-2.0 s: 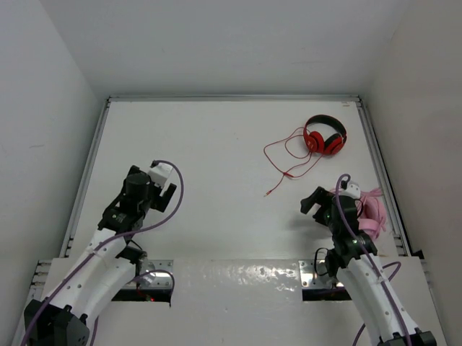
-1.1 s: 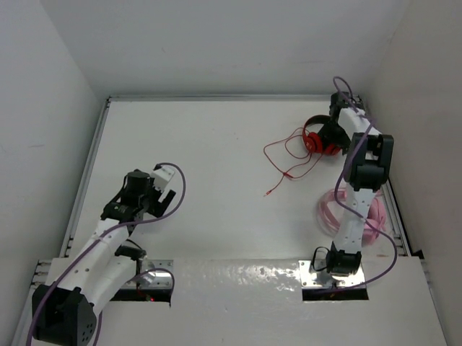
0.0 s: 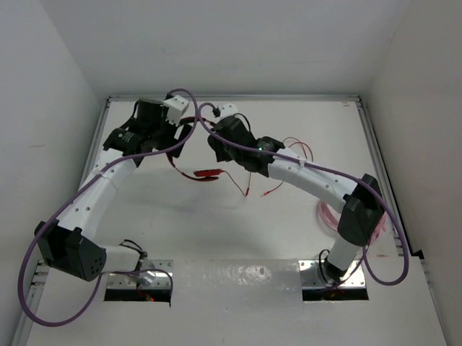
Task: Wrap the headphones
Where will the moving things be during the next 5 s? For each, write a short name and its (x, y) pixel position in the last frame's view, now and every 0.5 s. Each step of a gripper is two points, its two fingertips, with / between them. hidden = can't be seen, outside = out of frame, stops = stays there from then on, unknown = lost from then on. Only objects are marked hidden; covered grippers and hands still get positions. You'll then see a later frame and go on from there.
red headphones with cable: (199, 154) (196, 157) (201, 146) (201, 92) (199, 92) (203, 128) (217, 128) (214, 83) (211, 66) (206, 71) (202, 83)
robot's left gripper: (158, 133)/(179, 144) (166, 143)/(167, 144) (171, 137)/(172, 137) (171, 91)/(172, 91) (170, 93)/(171, 93) (177, 124)/(178, 125) (189, 120)/(190, 120) (180, 68)/(181, 68) (175, 62)/(176, 62) (180, 78)/(181, 78) (184, 97)/(184, 97)
robot's right gripper: (219, 147)/(228, 145) (206, 153)/(229, 142) (252, 151)/(273, 134) (273, 172)/(289, 151) (262, 150)/(262, 150) (276, 96)/(276, 96) (263, 161)/(278, 141) (269, 182)/(280, 159) (259, 155)/(271, 140) (250, 136)/(250, 136) (234, 169)/(234, 169)

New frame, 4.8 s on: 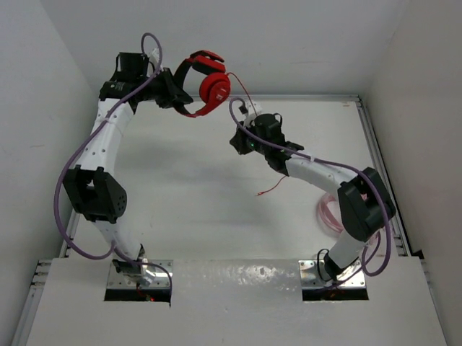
red headphones with cable: (204, 84) (196, 82) (190, 76) (188, 66) (184, 60) (180, 65) (186, 96) (189, 101) (196, 100) (196, 92) (192, 90)
robot's left gripper: (189, 100)/(190, 99) (183, 100)/(183, 100) (176, 89)/(177, 89) (176, 82)/(177, 82) (173, 79)/(173, 79) (170, 83)/(171, 82) (163, 108)/(163, 107) (166, 106)/(167, 106) (177, 111)/(178, 111) (184, 108)/(185, 108) (185, 102)/(186, 102)
robot's right gripper: (232, 141)/(232, 141) (188, 195)/(188, 195) (236, 192)/(254, 172) (254, 149)/(273, 136) (252, 126)/(252, 126) (177, 165)/(177, 165) (187, 155)/(187, 155) (179, 159)/(179, 159) (189, 159)/(189, 159) (206, 166)/(206, 166) (224, 170)/(224, 170)

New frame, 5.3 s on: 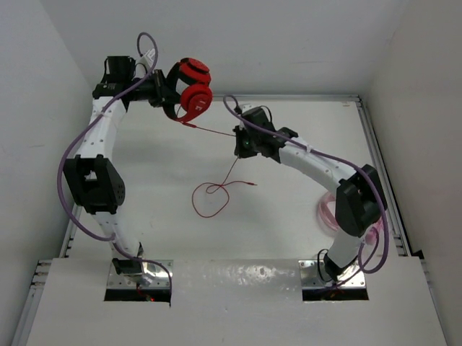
red headphones with cable: (191, 92) (213, 134) (210, 146) (210, 145) (211, 141) (216, 129) (216, 120) (213, 109) (216, 89) (217, 85) (217, 85)
robot's left gripper: (184, 100)/(184, 100) (196, 122)/(197, 123) (188, 124)/(189, 125) (188, 106)/(188, 107) (188, 96)/(189, 98) (182, 87)/(183, 88) (187, 105)/(188, 106) (192, 109)/(193, 109) (189, 91)/(191, 91) (192, 88)/(193, 88) (191, 87)/(192, 87)
robot's right gripper: (237, 151)/(237, 151) (234, 113)/(234, 113) (238, 125)/(238, 125) (244, 128)/(244, 128) (242, 127)/(242, 127) (229, 125)/(229, 125) (209, 115)/(210, 116) (188, 141)/(205, 135) (223, 180)/(238, 169) (213, 171)/(226, 166) (219, 176)/(232, 170)

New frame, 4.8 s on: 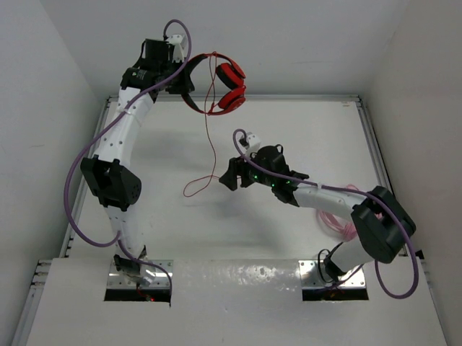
red headphones with cable: (217, 85) (217, 85) (221, 84) (220, 125) (221, 133) (226, 127) (224, 124) (219, 111) (228, 94) (231, 92) (233, 93)
robot's left gripper: (191, 87)/(192, 87) (190, 87)/(191, 87) (197, 85)/(198, 85) (202, 114)/(202, 115) (200, 113)/(201, 114) (198, 81)/(199, 83) (193, 96)/(195, 98) (191, 99)/(193, 100) (197, 85)/(198, 85) (200, 80)/(201, 81) (202, 82)/(203, 82)
robot's right gripper: (221, 178)/(233, 172) (206, 170)/(213, 169) (204, 169)/(204, 169) (247, 117)/(247, 117) (249, 123)/(249, 123) (253, 123)/(253, 123) (228, 111)/(228, 111) (194, 121)/(196, 122) (204, 152)/(216, 150) (242, 180)/(253, 186) (237, 148)/(239, 163)

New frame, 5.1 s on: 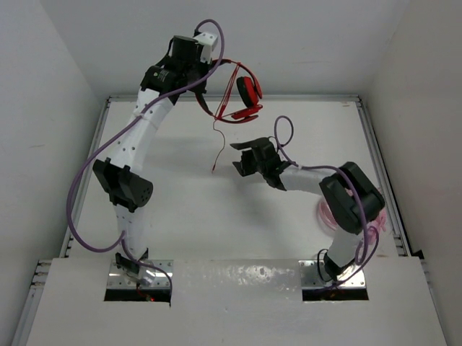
red headphones with cable: (233, 93) (233, 94) (235, 107) (231, 133) (227, 145) (217, 166) (210, 175) (213, 176) (225, 173) stops
robot's left gripper: (202, 82)/(203, 83) (203, 84)/(204, 85) (213, 92)/(214, 92) (209, 112)/(210, 113) (206, 124)/(207, 125) (208, 146)/(208, 147) (206, 152)/(207, 153) (209, 153)/(210, 154) (214, 149)/(215, 150) stops
robot's right gripper: (234, 145)/(235, 160) (219, 130)/(220, 146) (230, 137)/(230, 137) (258, 105)/(258, 105) (261, 104)/(261, 104) (226, 141)/(226, 141) (207, 169)/(207, 169) (211, 170)/(211, 170) (251, 137)/(251, 137) (235, 143)/(235, 143) (225, 157)/(225, 156)

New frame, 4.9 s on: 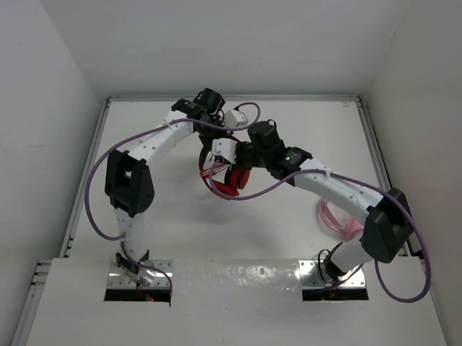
red headphones with cable: (226, 171) (228, 167) (228, 156) (193, 143) (150, 141) (130, 152) (128, 151) (125, 121) (127, 117) (129, 130) (123, 149)
robot's left gripper: (217, 149)/(218, 150) (216, 146)/(216, 147) (212, 137)/(213, 138) (167, 134)/(169, 135) (119, 142)/(120, 142) (95, 161)/(96, 161) (97, 158)/(98, 158) (96, 131)/(97, 131) (105, 130)/(106, 129) (105, 148)/(106, 147) (101, 160)/(102, 160)
robot's right gripper: (228, 156)/(228, 156) (212, 173)/(213, 162) (197, 159)/(209, 132) (229, 166)/(248, 145) (236, 172)/(257, 155) (236, 174)/(256, 156) (238, 174)/(259, 157) (238, 177)/(259, 161) stops

